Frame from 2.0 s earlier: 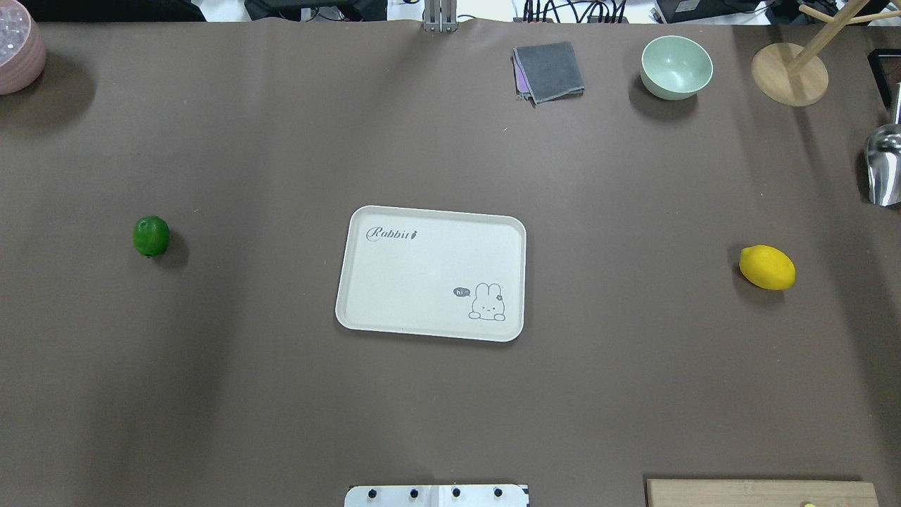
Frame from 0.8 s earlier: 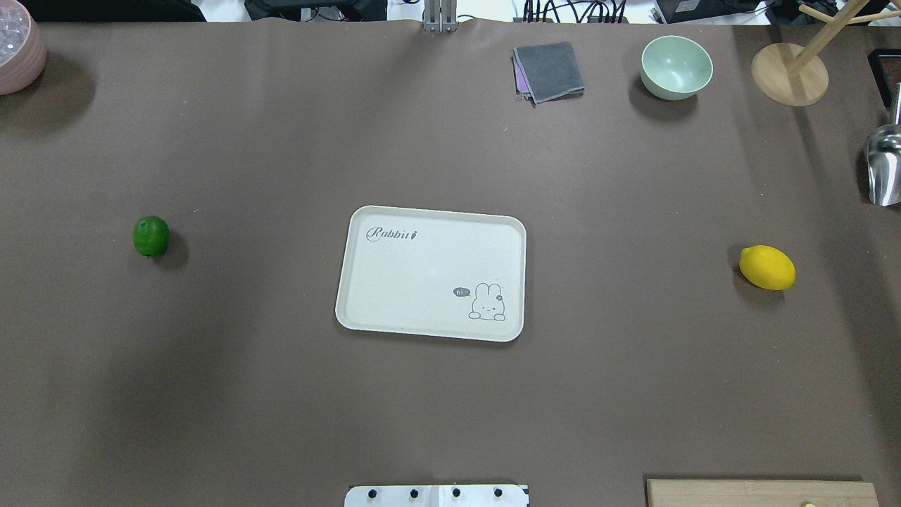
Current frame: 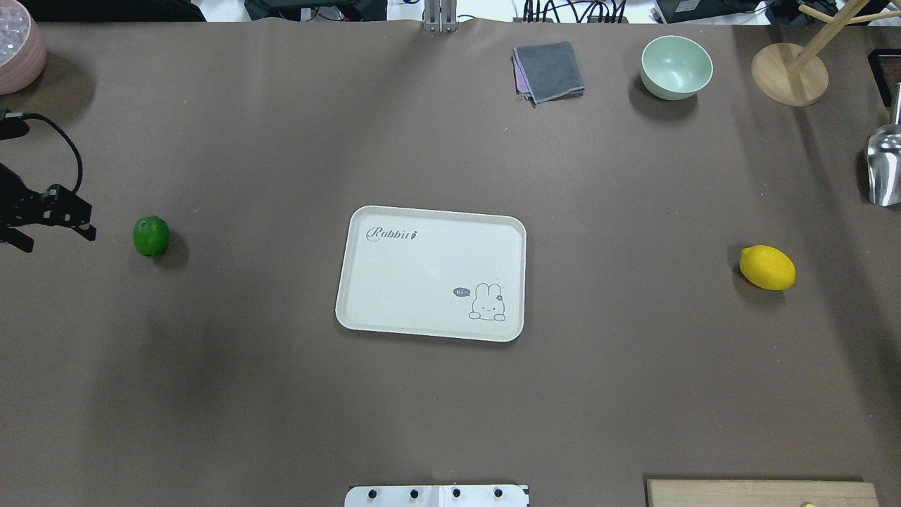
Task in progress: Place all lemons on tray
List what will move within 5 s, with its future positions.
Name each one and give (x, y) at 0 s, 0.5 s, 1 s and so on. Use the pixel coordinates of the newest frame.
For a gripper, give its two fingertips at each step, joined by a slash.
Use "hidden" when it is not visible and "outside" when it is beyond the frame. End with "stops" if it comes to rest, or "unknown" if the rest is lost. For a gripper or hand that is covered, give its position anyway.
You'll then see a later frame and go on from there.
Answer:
green lemon: (151, 235) (151, 235) (151, 235) (151, 235) (150, 236) (140, 230) (134, 216) (190, 190) (270, 211) (336, 236) (362, 244)
yellow lemon: (767, 268) (767, 268) (767, 268) (767, 268) (767, 268) (767, 268) (767, 267) (762, 266) (758, 240) (664, 215) (575, 222)
robot's left gripper: (33, 247)/(92, 237) (104, 238)/(159, 229) (124, 235)/(176, 231) (120, 242)/(167, 243) (131, 247)/(157, 247) (128, 242)/(155, 241) (111, 227)/(139, 227) (162, 195)/(195, 194) (258, 223)/(291, 221) (327, 249)/(357, 242) (356, 264)/(382, 254)
robot's right gripper: outside (889, 169)/outside (804, 193)/(851, 190) (751, 233)/(794, 222) (755, 267)/(796, 249) (752, 280)/(793, 259) (754, 282)/(797, 261) (752, 283)/(786, 266) (749, 255)/(779, 242) (651, 222)/(685, 219) (537, 235)/(573, 239)

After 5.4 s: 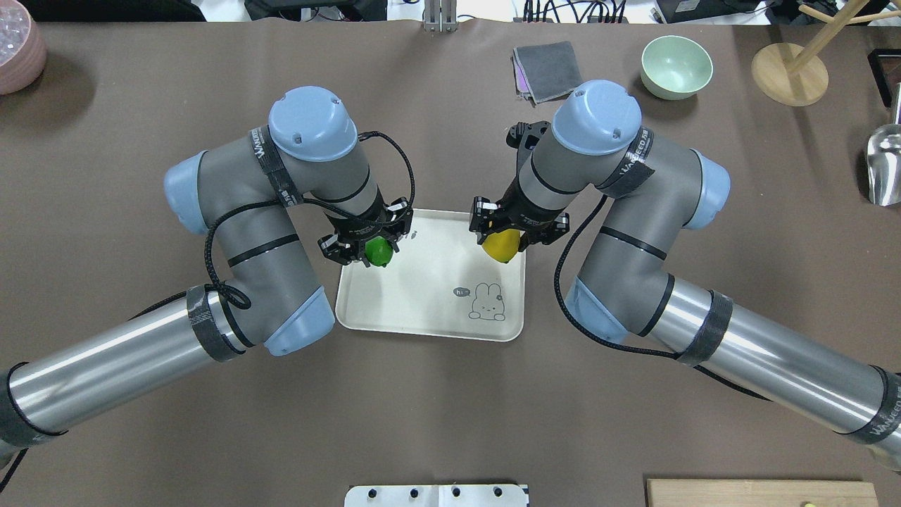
yellow lemon: (500, 237) (487, 266) (476, 276) stops
robot's left gripper: (367, 262)/(392, 249) (355, 263)/(398, 241) (282, 258)/(337, 239) (157, 266)/(216, 258) (21, 257)/(82, 258) outside/(4, 263) outside outside outside outside outside
robot's right gripper: (483, 242)/(519, 248) (469, 270)/(505, 275) (464, 260)/(514, 269) (593, 171)/(647, 183) (792, 173)/(851, 166) outside outside outside outside stops

